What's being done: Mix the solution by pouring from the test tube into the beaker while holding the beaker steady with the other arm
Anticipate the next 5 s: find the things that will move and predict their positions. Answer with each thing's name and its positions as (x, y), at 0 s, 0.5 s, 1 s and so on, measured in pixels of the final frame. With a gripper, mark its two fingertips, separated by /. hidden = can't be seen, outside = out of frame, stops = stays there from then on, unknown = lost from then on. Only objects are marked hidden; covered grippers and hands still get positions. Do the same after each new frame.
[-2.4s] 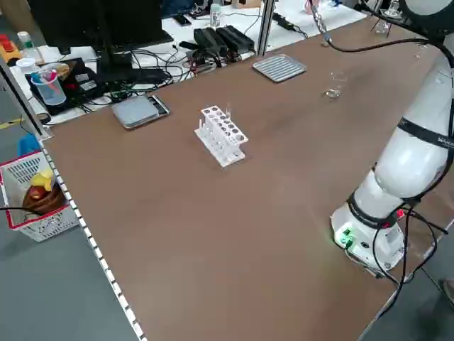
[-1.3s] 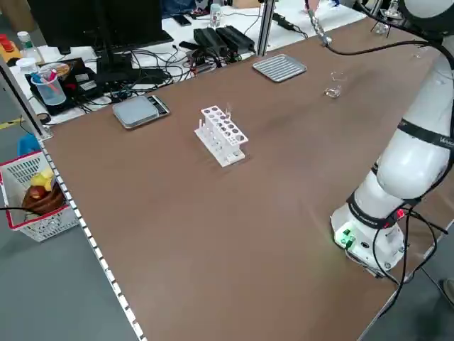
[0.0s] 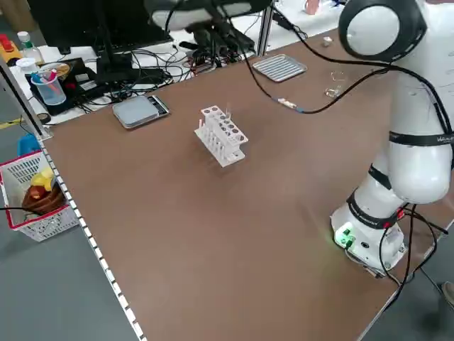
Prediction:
robot's left gripper: (227, 38)/(205, 36) (219, 81)/(202, 74) (225, 96)/(210, 86) (232, 112)/(220, 99) (234, 114)/(225, 105) (234, 117)/(226, 109) (233, 117)/(227, 110) (233, 118)/(227, 112) (232, 117)/(228, 112) stops
robot's right gripper: outside outside/(367, 8) (339, 27)/(350, 34) (335, 48)/(347, 54) (333, 60)/(346, 67) (335, 70)/(348, 77) (336, 75)/(349, 82) (335, 76)/(348, 84) (333, 76)/(345, 83) (331, 79)/(343, 86) (331, 80)/(343, 88)

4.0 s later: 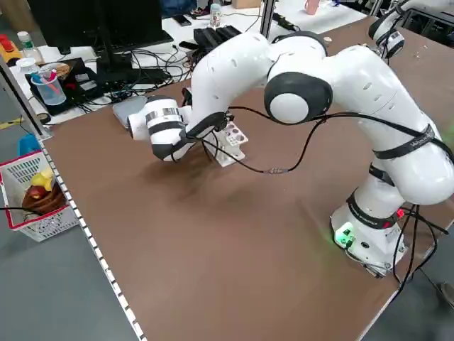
glass test tube: (228, 121) (227, 120) (227, 118) (228, 115) (229, 112) (229, 110) (228, 107) (228, 105) (230, 100) (234, 93) (237, 86)
robot's left gripper: (232, 117)/(228, 112) (232, 114)/(229, 111) (232, 114)/(229, 111) (231, 107)/(228, 104) (235, 105)/(232, 102) (234, 102)/(232, 99) (233, 99)/(230, 96) (232, 97)/(229, 94) (231, 93)/(228, 89) (232, 88)/(229, 84) (242, 75)/(239, 72)
robot's right gripper: (333, 76)/(345, 83) (331, 79)/(343, 86) (331, 80)/(343, 88) (331, 82)/(344, 90) (331, 83)/(343, 90) (330, 82)/(342, 90) stops

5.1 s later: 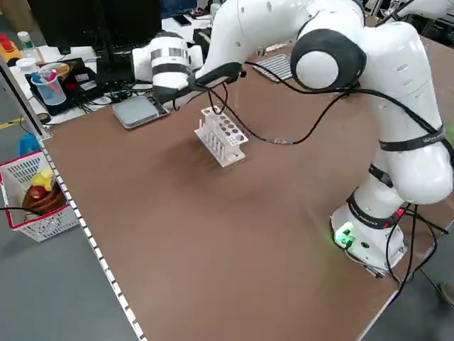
glass test tube: (238, 85) (248, 79) (258, 73) (269, 69) (283, 67) (298, 65) (313, 63) (323, 66) (327, 71) stops
robot's left gripper: (244, 73)/(242, 70) (255, 65)/(253, 63) (264, 62)/(262, 60) (280, 56)/(277, 54) (295, 55)/(292, 54) (311, 58)/(308, 57) (322, 57)/(318, 56) (334, 59)/(330, 58) (332, 68)/(328, 66) (331, 71)/(328, 70) (330, 74)/(326, 72)

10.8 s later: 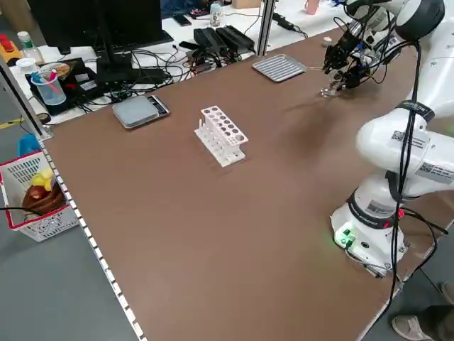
glass test tube: (321, 69) (321, 68) (316, 59) (308, 43) (273, 43) hidden hidden hidden hidden (223, 107) (222, 109)
robot's left gripper: (325, 74)/(322, 71) (325, 74)/(323, 71) (326, 70)/(323, 67) (315, 45)/(312, 43) (283, 39)/(280, 37) (267, 41)/(264, 38) (261, 46)/(259, 43) (251, 63)/(248, 60) (230, 76)/(227, 73) (228, 82)/(225, 79) (233, 89)/(230, 86)
robot's right gripper: (331, 86)/(337, 89) (331, 86)/(337, 89) (331, 86)/(337, 89) (330, 85)/(339, 89) (329, 78)/(339, 84) (332, 65)/(341, 71) (338, 52)/(348, 58) (338, 48)/(348, 53) (336, 33)/(346, 39) (338, 20)/(346, 24) (342, 15)/(347, 18)

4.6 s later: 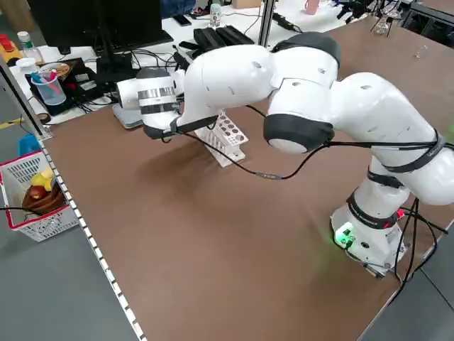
glass test tube: (223, 107) (222, 109) (222, 112) (224, 112) (225, 113) (226, 117) (226, 119) (226, 121) stops
robot's left gripper: (228, 82)/(225, 79) (233, 90)/(230, 87) (232, 94)/(229, 90) (232, 97)/(229, 94) (232, 100)/(229, 97) (232, 105)/(229, 102) (232, 109)/(229, 106) stops
robot's right gripper: (338, 18)/(346, 22) (343, 14)/(348, 17) (348, 6)/(347, 7) (354, 2)/(350, 1) (360, 0)/outside outside outside outside outside stops

